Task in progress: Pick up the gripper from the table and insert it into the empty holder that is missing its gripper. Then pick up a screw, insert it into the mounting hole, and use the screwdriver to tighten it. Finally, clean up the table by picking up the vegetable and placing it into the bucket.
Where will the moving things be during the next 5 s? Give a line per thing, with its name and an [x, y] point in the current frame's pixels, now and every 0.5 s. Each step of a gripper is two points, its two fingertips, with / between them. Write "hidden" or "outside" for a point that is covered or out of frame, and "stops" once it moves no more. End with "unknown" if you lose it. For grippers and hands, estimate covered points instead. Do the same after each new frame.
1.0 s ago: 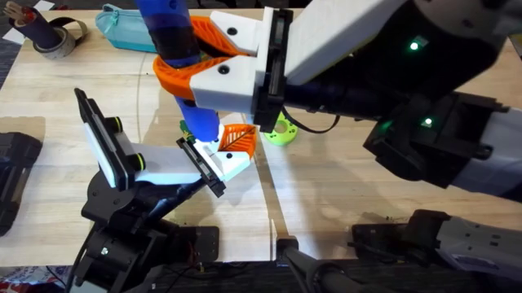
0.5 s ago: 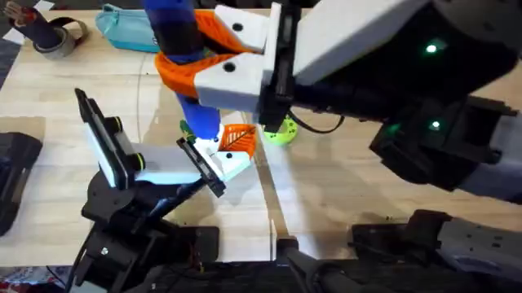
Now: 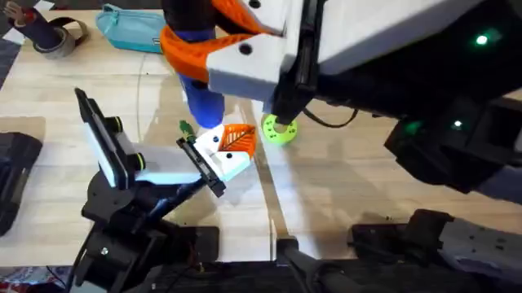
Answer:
blue electric screwdriver: [191, 31] [193, 36] [189, 46] [190, 47] [192, 50] [191, 51] [191, 53] [187, 52] [185, 48] [202, 19] [292, 41]
right gripper: [162, 35]/[170, 4] [162, 41]/[170, 10] [162, 50]/[167, 20] [163, 51]/[168, 21] [165, 55]/[170, 25] [165, 56]/[170, 26] [165, 58]/[170, 28] [162, 57]/[167, 28] [160, 53]/[165, 23] [173, 11]/[181, 0] [274, 24]/[278, 13]

